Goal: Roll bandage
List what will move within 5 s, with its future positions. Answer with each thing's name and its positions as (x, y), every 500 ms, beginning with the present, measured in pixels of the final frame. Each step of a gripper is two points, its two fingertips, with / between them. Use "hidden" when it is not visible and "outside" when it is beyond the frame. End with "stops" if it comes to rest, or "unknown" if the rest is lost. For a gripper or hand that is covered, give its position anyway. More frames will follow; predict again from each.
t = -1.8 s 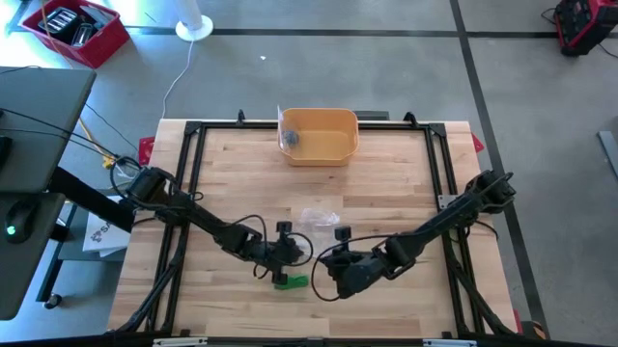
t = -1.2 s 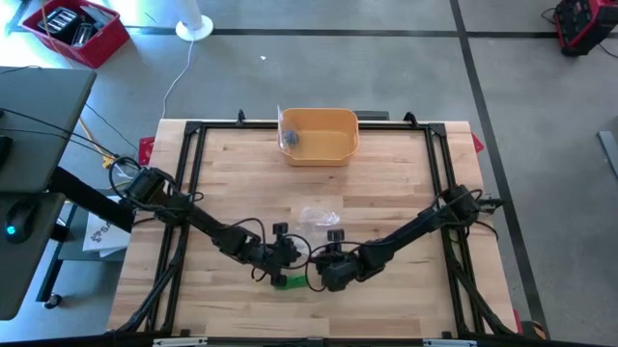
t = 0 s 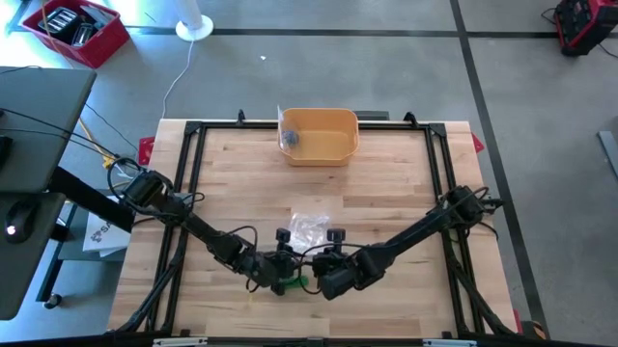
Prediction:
clear plastic zip bag: (308, 235) (308, 235) (314, 237) (313, 238) (306, 230) (311, 236) (311, 239) (310, 241) (310, 244) (289, 234) (268, 224)
robot's left gripper: (307, 257)/(306, 263) (305, 250)/(305, 256) (302, 245)/(302, 251) (303, 246)/(303, 252) (295, 238)/(295, 238) (302, 240)/(302, 240) (302, 239)/(302, 239) (301, 238)/(304, 245) (294, 233)/(296, 240) (279, 227)/(279, 227) (263, 225)/(263, 225)
robot's right gripper: (319, 254)/(319, 254) (317, 255)/(317, 255) (313, 260)/(313, 260) (310, 261)/(310, 261) (312, 258)/(313, 256) (309, 261)/(308, 250) (320, 250)/(319, 248) (313, 251)/(313, 251) (314, 255)/(314, 255) (304, 267)/(304, 261) (301, 288)/(299, 270)

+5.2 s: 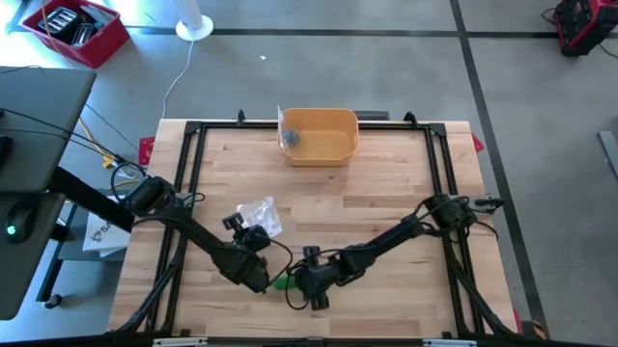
green bandage roll: (292, 282) (298, 264) (306, 257) (309, 254) (306, 253) (303, 253) (301, 254) (302, 264) (303, 273) (308, 267) (306, 263)
clear plastic zip bag: (260, 220) (275, 233) (286, 235) (291, 240) (292, 245) (294, 250) (296, 254) (299, 257) (303, 260) (308, 254) (304, 254)
robot's left gripper: (255, 228)/(255, 228) (273, 247)/(273, 247) (288, 250)/(288, 250) (296, 254)/(296, 254) (302, 252)/(302, 252) (307, 254)/(307, 254) (303, 259)/(303, 259) (293, 261)/(293, 261) (294, 270)/(294, 270) (299, 256)/(299, 256) (300, 260)/(300, 260)
robot's right gripper: (302, 289)/(300, 274) (310, 267)/(310, 264) (319, 260)/(319, 258) (320, 253)/(321, 252) (326, 246)/(327, 245) (314, 254)/(314, 252) (305, 254)/(308, 248) (295, 261)/(300, 249) (295, 269)/(299, 254) (325, 309)/(323, 297) (311, 284)/(311, 283)

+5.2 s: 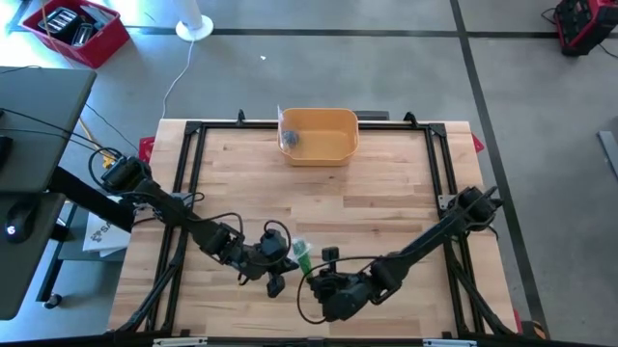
green bandage roll: (303, 261) (302, 267) (301, 273) (301, 277) (300, 272) (291, 280) (298, 273) (306, 270) (313, 286) (314, 287) (312, 280)
clear plastic zip bag: (300, 255) (301, 262) (301, 268) (301, 270) (300, 272) (287, 298) (297, 273) (303, 271) (314, 280) (314, 284) (302, 285)
robot's left gripper: (299, 266)/(299, 266) (298, 282)/(298, 282) (296, 277)/(296, 277) (293, 274)/(293, 274) (295, 281)/(295, 281) (297, 293)/(297, 293) (298, 282)/(298, 282) (299, 278)/(299, 278) (304, 285)/(304, 285) stops
robot's right gripper: (308, 279)/(308, 279) (299, 268)/(299, 268) (300, 279)/(300, 279) (318, 304)/(318, 304) (301, 286)/(301, 286) (298, 271)/(298, 271) (304, 281)/(304, 281) (309, 287)/(310, 281) (320, 307)/(318, 297) (323, 288)/(321, 281) (318, 273)/(316, 269)

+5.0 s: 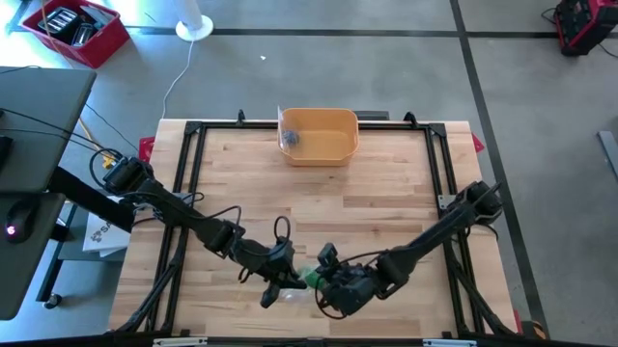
green bandage roll: (312, 280) (308, 279) (306, 269) (313, 269) (314, 263) (315, 260) (313, 262) (312, 263) (311, 263) (309, 267) (308, 268)
clear plastic zip bag: (302, 285) (299, 293) (300, 286) (308, 269) (303, 262) (308, 259) (309, 257) (309, 258) (310, 261) (309, 267) (308, 268)
robot's left gripper: (306, 288)/(306, 288) (303, 274)/(303, 274) (306, 267)/(306, 267) (309, 261)/(309, 261) (301, 249)/(301, 255) (292, 260)/(292, 264) (278, 252)/(278, 260) (290, 250)/(292, 263) (296, 256)/(296, 257) (294, 262)/(294, 262) (294, 263)/(294, 263)
robot's right gripper: (318, 273)/(316, 269) (319, 288)/(319, 288) (314, 280)/(314, 280) (319, 268)/(319, 268) (322, 262)/(322, 262) (321, 254)/(321, 254) (324, 251)/(324, 251) (327, 250)/(327, 250) (332, 259)/(332, 259) (338, 264)/(338, 260) (319, 271)/(320, 257)

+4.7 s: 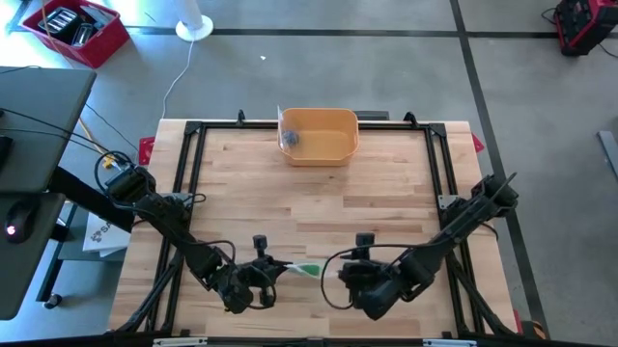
robot's left gripper: (294, 263)/(294, 263) (293, 264)/(293, 264) (295, 266)/(295, 266) (295, 259)/(295, 259) (293, 264)/(293, 264) (293, 266)/(293, 266) (287, 268)/(287, 274) (288, 265)/(288, 268) (294, 264)/(295, 271) (288, 265)/(289, 277) (289, 268)/(289, 268)
robot's right gripper: (340, 268)/(341, 256) (321, 269)/(322, 256) (322, 248)/(322, 247) (315, 261)/(315, 256) (298, 268)/(299, 254) (297, 267)/(297, 258) (299, 266)/(299, 265) stops

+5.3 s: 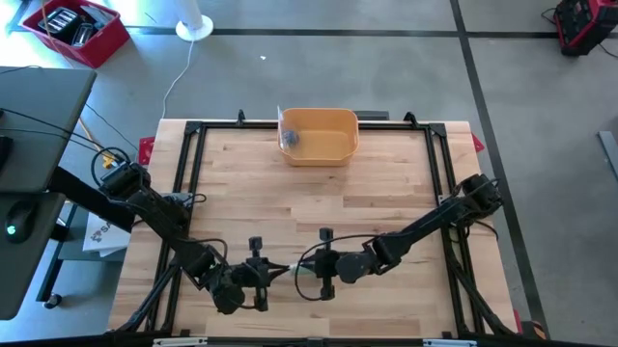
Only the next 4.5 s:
green bandage roll: (304, 270) (305, 270) (305, 270) (305, 272) (303, 276) (304, 278) (304, 277) (305, 274) (304, 235) (304, 180)
clear plastic zip bag: (305, 269) (306, 270) (306, 270) (306, 271) (303, 275) (304, 278) (304, 276) (305, 273) (305, 230) (305, 171)
robot's left gripper: (289, 268)/(289, 268) (290, 268)/(290, 268) (291, 268)/(291, 268) (288, 270)/(288, 270) (281, 276)/(281, 276) (279, 278)/(279, 278) (280, 278)/(280, 278) (282, 274)/(282, 274) (275, 253)/(276, 259) (261, 252)/(263, 258)
robot's right gripper: (298, 263)/(298, 263) (295, 274)/(294, 261) (291, 269)/(291, 265) (296, 269)/(296, 268) (315, 268)/(315, 267) (330, 272)/(330, 271) (324, 271)/(324, 263) (308, 273)/(307, 261) (309, 257)/(309, 256) (327, 137)/(327, 137)

